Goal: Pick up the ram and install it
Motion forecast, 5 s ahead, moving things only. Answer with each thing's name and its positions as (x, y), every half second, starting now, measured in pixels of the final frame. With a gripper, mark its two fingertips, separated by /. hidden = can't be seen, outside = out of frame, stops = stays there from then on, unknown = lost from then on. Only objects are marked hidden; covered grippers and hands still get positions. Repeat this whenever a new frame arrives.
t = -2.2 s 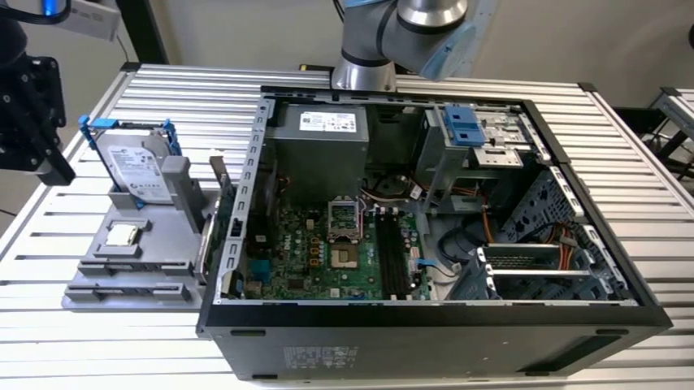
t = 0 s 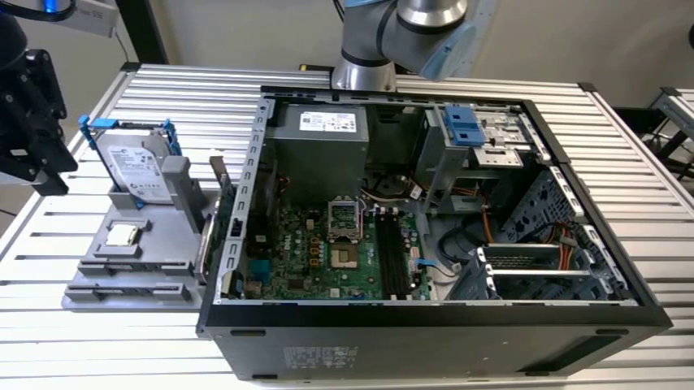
gripper: (69, 142)/(40, 212) (69, 143)/(39, 212) (74, 144)/(40, 213) (76, 144)/(40, 214) (78, 147)/(42, 216) (80, 149)/(45, 219) (82, 153)/(48, 222) (85, 157)/(52, 226) (88, 161)/(55, 230) (90, 165)/(59, 233) (93, 169)/(62, 236)

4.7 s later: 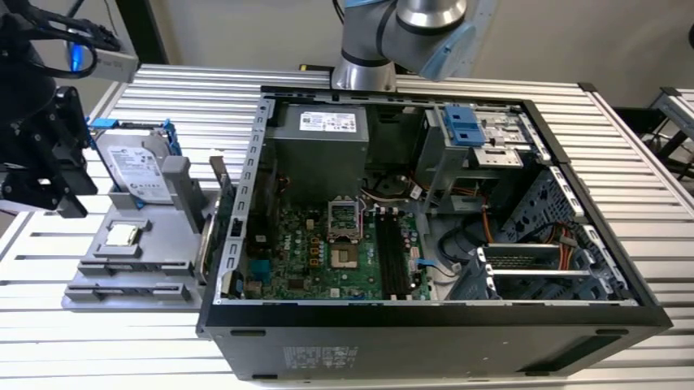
gripper: (91, 167)/(60, 235) (94, 170)/(63, 238) (96, 174)/(66, 241) (98, 177)/(69, 244) (100, 180)/(71, 246) (102, 182)/(73, 248) (103, 184)/(75, 250) stops

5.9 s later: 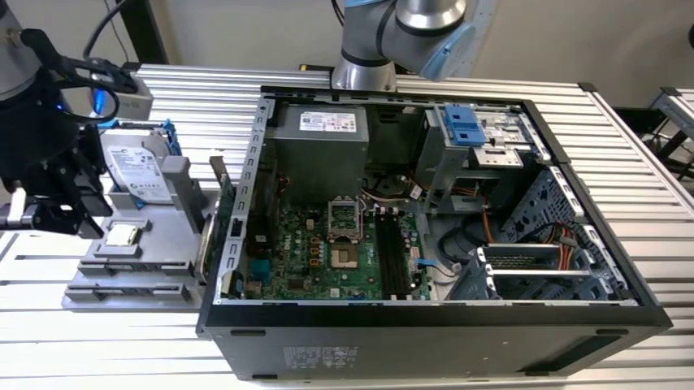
gripper: (107, 190)/(80, 256) (108, 191)/(81, 257) (109, 193)/(82, 258) (110, 194)/(83, 260) (111, 195)/(85, 261) (112, 197)/(86, 262) (112, 198)/(87, 263) stops

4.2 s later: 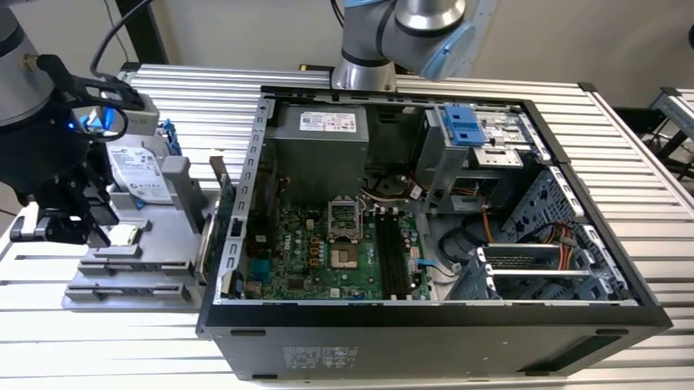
gripper: (113, 199)/(88, 264) (115, 201)/(90, 266) (116, 203)/(91, 268) (117, 205)/(93, 270) (119, 208)/(95, 272) (120, 209)/(96, 273) (123, 213)/(100, 276) (123, 218)/(101, 282) (121, 223)/(98, 287) (120, 226)/(96, 290) (120, 229)/(94, 293)

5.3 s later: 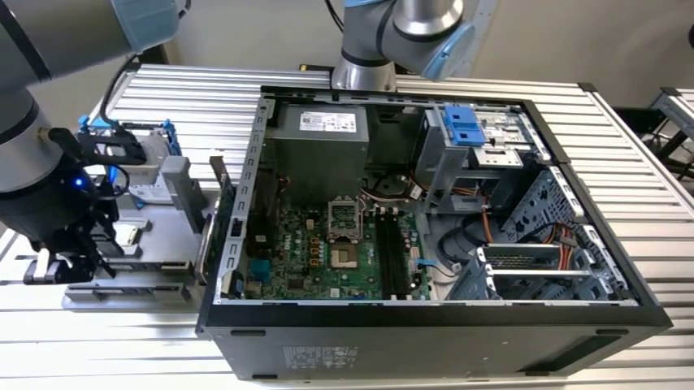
gripper: (120, 232)/(94, 296) (120, 236)/(96, 301) (122, 239)/(98, 303) (124, 242)/(100, 306) (123, 245)/(100, 308) (121, 247)/(99, 311) (120, 250)/(98, 313) (119, 252)/(98, 315) stops

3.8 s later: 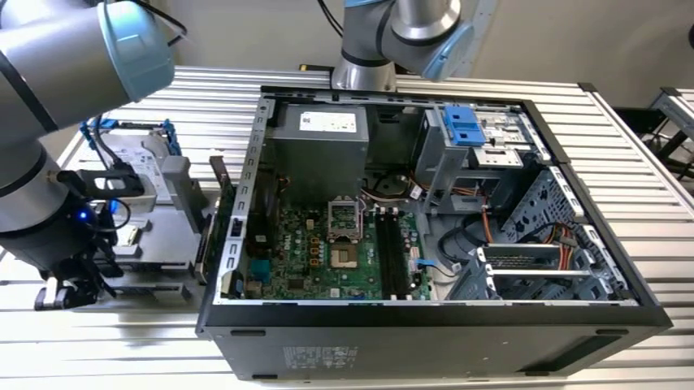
gripper: (119, 254)/(98, 317) (119, 256)/(99, 319) (119, 257)/(99, 320) (119, 257)/(99, 320) (114, 291)/(114, 291) stops

